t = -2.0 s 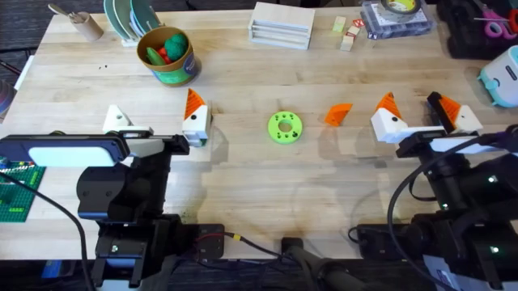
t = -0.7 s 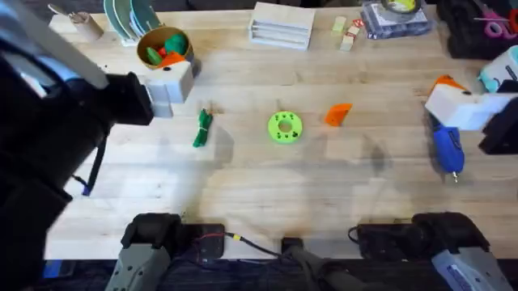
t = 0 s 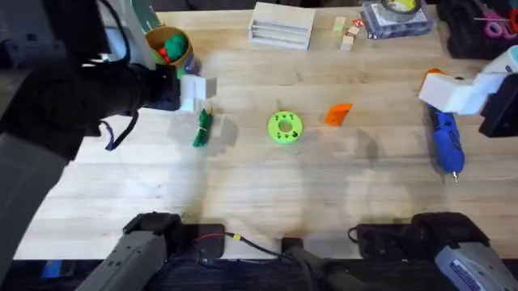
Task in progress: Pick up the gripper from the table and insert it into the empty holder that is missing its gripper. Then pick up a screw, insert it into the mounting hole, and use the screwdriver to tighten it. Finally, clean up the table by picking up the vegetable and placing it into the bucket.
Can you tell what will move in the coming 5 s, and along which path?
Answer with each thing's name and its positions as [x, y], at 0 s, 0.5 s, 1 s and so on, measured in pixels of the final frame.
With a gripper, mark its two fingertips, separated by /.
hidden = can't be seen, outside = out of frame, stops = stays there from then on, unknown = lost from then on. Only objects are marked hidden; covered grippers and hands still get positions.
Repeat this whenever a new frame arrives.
left gripper: [134, 63]/[206, 89] [140, 65]/[210, 92] [147, 68]/[215, 95] [80, 38]/[192, 55] [49, 29]/[182, 42] [52, 29]/[184, 42] [69, 29]/[193, 45] [108, 61]/[212, 73] [133, 81]/[223, 91] [150, 92]/[229, 103] [158, 96]/[233, 109]
right gripper: [431, 70]/[492, 70] [431, 70]/[492, 70] [431, 70]/[492, 70] [422, 93]/[482, 91] [414, 138]/[469, 134] [414, 145]/[468, 141] stops

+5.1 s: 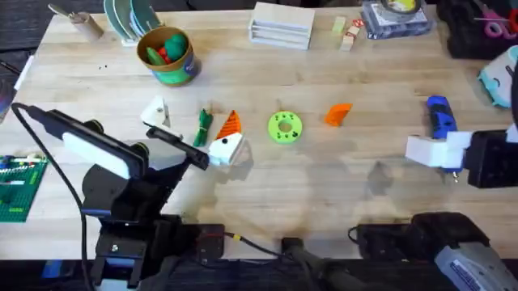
left gripper: [159, 96]/[234, 110] [159, 96]/[235, 110] [159, 96]/[235, 110] [182, 103]/[250, 133] [206, 109]/[265, 156] [220, 113]/[274, 170] stops
right gripper: [414, 145]/[468, 141] [414, 145]/[468, 141] [414, 145]/[468, 141] [414, 145]/[468, 141] [414, 145]/[468, 141] [413, 145]/[467, 140] [410, 131]/[464, 127] [396, 110]/[446, 104] [364, 112]/[406, 100] [337, 120]/[370, 103] [335, 124]/[361, 104]

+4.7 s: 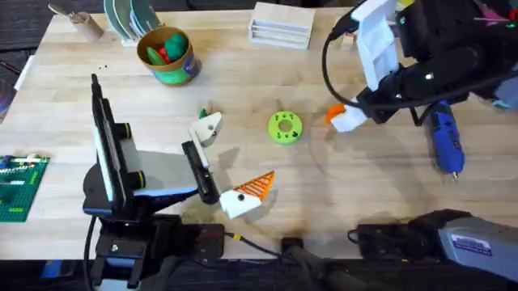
orange gripper finger: [338, 114] [338, 114] [337, 115] [349, 106] [361, 97] [373, 88] [304, 105] [253, 115] [248, 124] [240, 126] [227, 127]
right gripper: [335, 124]/[365, 103] [335, 124]/[359, 105] [339, 118]/[347, 112] [352, 109]/[360, 103] [365, 100]/[373, 94] [378, 91]/[386, 85] [311, 103]/[314, 109] [261, 108]/[264, 118] [256, 116]/[261, 126] [246, 118]/[252, 129] [229, 119]/[235, 130]

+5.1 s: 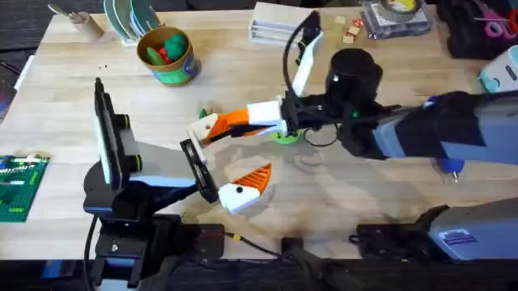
orange gripper finger: [224, 127] [214, 122] [215, 124] [223, 130] stops
left gripper: [217, 114]/[271, 162] [206, 109]/[265, 149] [209, 110]/[267, 151] [222, 116]/[274, 167] [242, 122]/[274, 167] [250, 125]/[274, 167] stops
right gripper: [225, 120]/[231, 130] [212, 112]/[219, 123] [210, 114]/[219, 124] [207, 131]/[215, 141] [217, 114]/[229, 126] [233, 95]/[243, 110] [252, 68]/[260, 88] [270, 38]/[277, 60] [287, 16]/[295, 41] [312, 32]/[338, 47] [312, 97]/[346, 87]

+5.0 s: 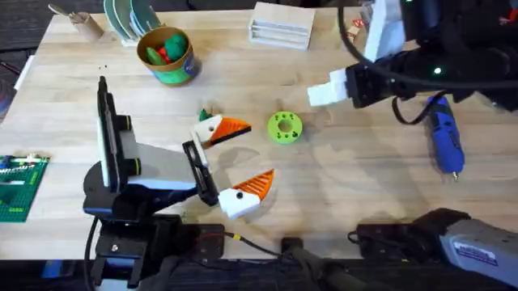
lime green ring screw holder: [285, 127] [285, 127] [285, 127] [285, 127] [285, 127] [285, 128] [284, 130] [286, 128] [289, 123] [292, 119] [295, 115]
right gripper: [312, 97]/[346, 87] [297, 121]/[327, 106] [288, 136]/[314, 119] [288, 137]/[308, 123] [289, 137]/[304, 127] [289, 137]/[303, 128] [291, 136]/[299, 130] [293, 135]/[297, 132] [296, 130]/[300, 127] [298, 126]/[302, 123] [301, 121]/[305, 118]

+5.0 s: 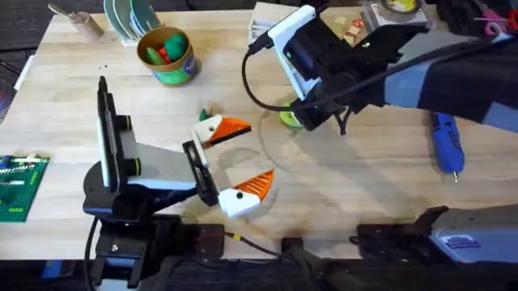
right gripper: [301, 121]/[305, 118] [300, 121]/[304, 118] [297, 107]/[301, 104] [293, 93]/[297, 91] [290, 79]/[294, 77] [256, 97]/[260, 94] [222, 114]/[226, 112] [207, 126]/[211, 124] stops

